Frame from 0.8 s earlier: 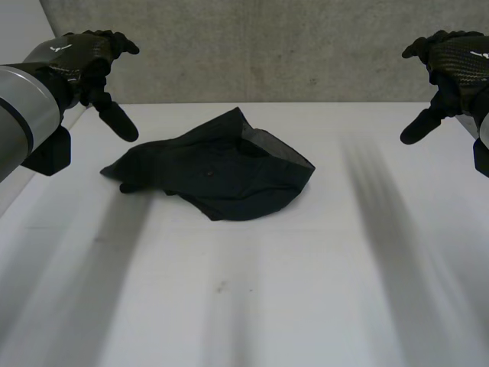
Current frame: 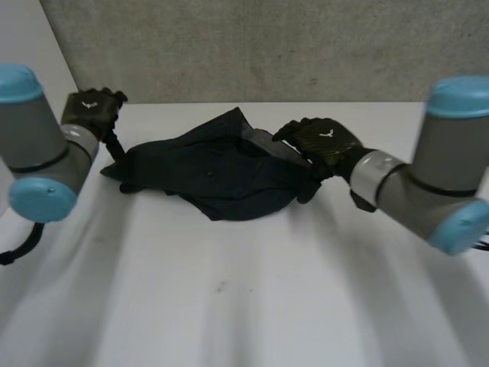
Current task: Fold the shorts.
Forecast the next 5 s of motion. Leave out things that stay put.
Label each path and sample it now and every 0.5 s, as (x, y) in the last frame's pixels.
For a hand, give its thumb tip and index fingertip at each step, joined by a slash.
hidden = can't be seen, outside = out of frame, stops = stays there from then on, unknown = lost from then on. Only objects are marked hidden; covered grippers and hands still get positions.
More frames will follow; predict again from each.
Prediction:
dark shorts: (218, 168) (234, 186) (249, 203) (262, 215) (262, 207) (257, 176) (239, 103) (230, 195) (230, 192) (233, 183) (236, 180)
left robot hand: (125, 162)/(126, 99) (139, 181)/(145, 131) (153, 199)/(164, 162) (166, 207)/(181, 181) (176, 172)/(189, 148) (176, 124)/(188, 102) (156, 91)/(167, 65) (179, 265)/(192, 229) (172, 255)/(172, 208) (185, 232)/(185, 188) (177, 224)/(173, 190)
right robot hand: (301, 200)/(274, 138) (297, 200)/(270, 149) (293, 200)/(266, 159) (292, 197)/(266, 164) (302, 182)/(279, 152) (311, 146)/(292, 116) (314, 96)/(294, 59) (303, 264)/(280, 230) (298, 242)/(285, 210) (299, 206)/(283, 170) (314, 191)/(298, 160)

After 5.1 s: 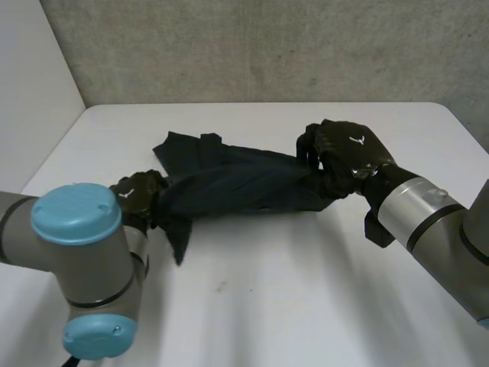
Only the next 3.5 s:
dark shorts: (237, 180) (239, 217) (242, 241) (244, 242) (245, 223) (257, 100) (245, 121) (240, 220)
left robot hand: (174, 223)/(170, 191) (151, 263)/(157, 232) (148, 270)/(164, 240) (158, 255)/(174, 228) (159, 226)/(173, 202) outside (164, 241)/(176, 214) (153, 291)/(167, 267)
right robot hand: (317, 190)/(302, 159) (336, 257)/(314, 223) (340, 282)/(313, 249) (332, 282)/(307, 242) (332, 243)/(313, 206) (342, 99)/(326, 72) (328, 149)/(310, 122) (333, 279)/(310, 251)

